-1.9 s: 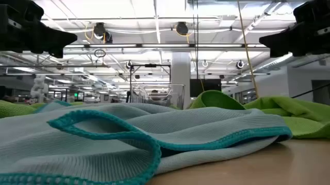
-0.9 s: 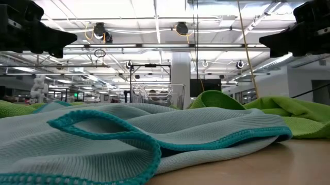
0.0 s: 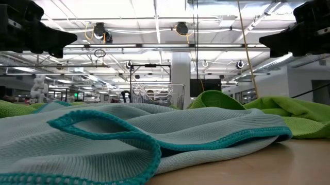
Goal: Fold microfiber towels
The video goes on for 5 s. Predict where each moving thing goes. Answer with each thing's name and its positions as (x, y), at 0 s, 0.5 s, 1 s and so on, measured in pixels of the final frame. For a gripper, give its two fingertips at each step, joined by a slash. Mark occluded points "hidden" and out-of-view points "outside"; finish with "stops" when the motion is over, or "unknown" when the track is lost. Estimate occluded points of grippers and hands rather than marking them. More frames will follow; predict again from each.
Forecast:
robot's left gripper: (77, 39)/(76, 38) (77, 39)/(76, 38) (77, 39)/(76, 38) (77, 39)/(76, 38) (77, 39)/(76, 38) (77, 38)/(76, 38) (76, 40)/(76, 39) (73, 27)/(73, 27) (66, 56)/(66, 56) (44, 76)/(43, 75) (24, 92)/(16, 91)

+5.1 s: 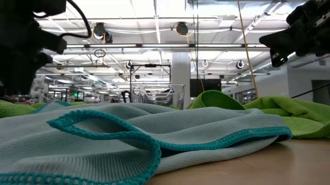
light blue towel with teal trim: hidden hidden hidden hidden hidden hidden hidden (59, 101) (73, 98) (82, 93) (92, 82)
robot's left gripper: (21, 95)/(9, 96) (1, 113)/outside outside outside outside (15, 127)/(15, 127) (47, 114)/(47, 114) (81, 91)/(81, 91) (93, 82)/(93, 82) (94, 80)/(94, 80) (116, 38)/(116, 38)
robot's right gripper: (260, 54)/(260, 54) (262, 54)/(262, 54) (264, 50)/(264, 50) (254, 55)/(254, 55) stops

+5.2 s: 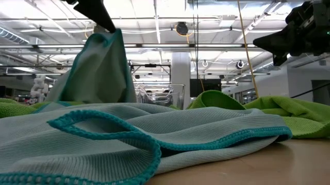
light blue towel with teal trim: (96, 77) (106, 71) (117, 65) (129, 64) (142, 68) (147, 68) (157, 72) (171, 79) (168, 75) stops
robot's left gripper: (116, 32)/(116, 32) (120, 25)/(120, 25) outside outside outside outside outside outside (206, 18)/(230, 19) (224, 31)/(259, 61) (186, 14)/(206, 42)
robot's right gripper: (253, 54)/(253, 54) (253, 52)/(253, 52) (252, 42)/(251, 44) (221, 44)/(217, 51) (194, 19)/(193, 27) (177, 49)/(179, 51) (171, 62)/(171, 62) (192, 68)/(192, 68) (199, 43)/(199, 43) (202, 47)/(202, 47) (204, 47)/(204, 47)

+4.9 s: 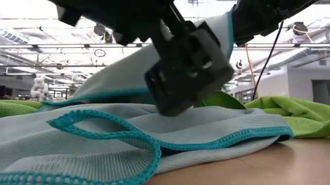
light blue towel with teal trim: (165, 75) (174, 73) (167, 69) (160, 66) (163, 63) (168, 60) (173, 57) (217, 59) (216, 59) (210, 61) (195, 64)
robot's left gripper: (185, 20)/(206, 54) outside/(230, 4) (197, 44)/(218, 80) (191, 11)/(205, 41) outside outside outside outside outside outside (205, 10)/(225, 2)
robot's right gripper: (204, 47)/(204, 47) (205, 47)/(205, 47) (201, 32)/(201, 32) (214, 11)/(214, 12) (217, 21)/(217, 21) (229, 14)/(227, 17) outside outside outside outside outside

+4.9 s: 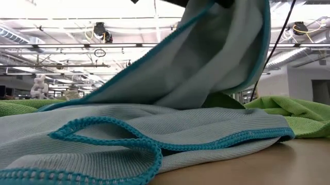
light blue towel with teal trim: (194, 64) (202, 64) (213, 66) (213, 65) (215, 64) (236, 66) (241, 68) stops
robot's left gripper: (211, 14)/(228, 5) outside outside outside outside outside outside outside (237, 4)/(239, 3) stops

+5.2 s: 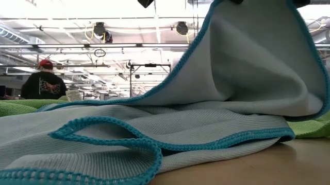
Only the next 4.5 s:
light blue towel with teal trim: (241, 68) (208, 58) (202, 59) (203, 59) (205, 60) (208, 61) (212, 62) (210, 63) (207, 63) (204, 64)
robot's left gripper: (241, 1)/(241, 0) outside outside outside outside outside outside outside outside (177, 39)/(193, 28)
robot's right gripper: outside/(248, 2) outside outside outside outside outside outside outside outside outside

